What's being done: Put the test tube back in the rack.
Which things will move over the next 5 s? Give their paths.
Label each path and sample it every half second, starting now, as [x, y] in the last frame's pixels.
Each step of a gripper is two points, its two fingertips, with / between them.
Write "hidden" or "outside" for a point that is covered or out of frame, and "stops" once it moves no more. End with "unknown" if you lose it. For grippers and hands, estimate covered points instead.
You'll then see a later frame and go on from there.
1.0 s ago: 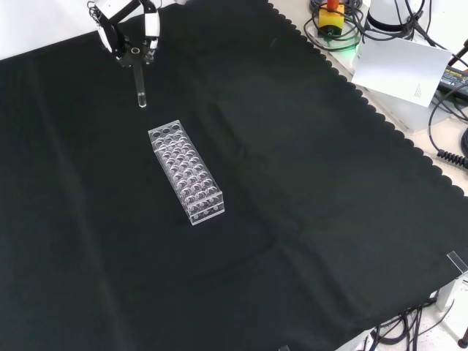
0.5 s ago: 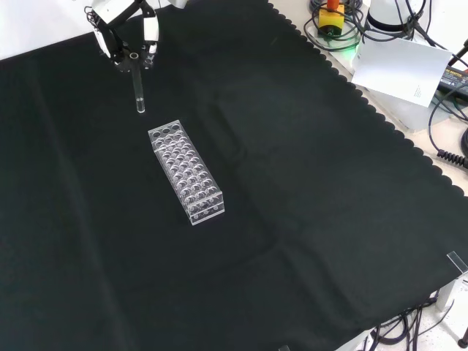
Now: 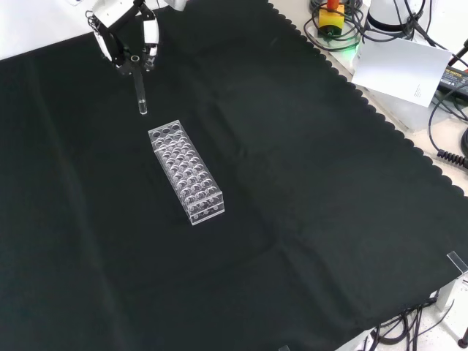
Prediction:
clear glass test tube: [140, 86] [143, 93] [149, 105] [155, 111] [157, 115] [156, 117] [154, 118] [154, 117] [154, 117] [156, 121] [157, 124]
black and white robot gripper: [128, 72]/[146, 68] [131, 80]/[149, 76] [137, 92]/[154, 88] [142, 99]/[159, 94] [145, 104]/[161, 99] [143, 107]/[160, 102] [141, 107]/[158, 102] [142, 107]/[158, 102] [142, 106]/[159, 101] [145, 111]/[162, 105] [146, 114]/[163, 108]

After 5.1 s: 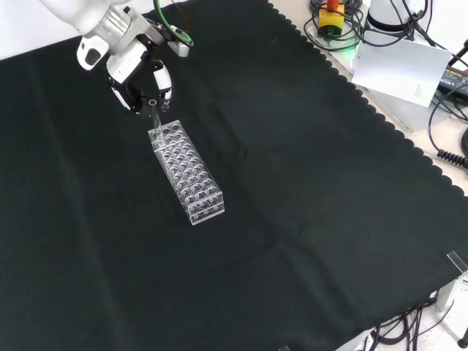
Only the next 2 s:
clear glass test tube: [157, 124] [158, 130] [160, 136] [161, 137] [162, 138]
black and white robot gripper: [146, 115]/[163, 109] [147, 121]/[164, 115] [146, 127]/[165, 120] [136, 134]/[167, 123] [125, 141]/[169, 126]

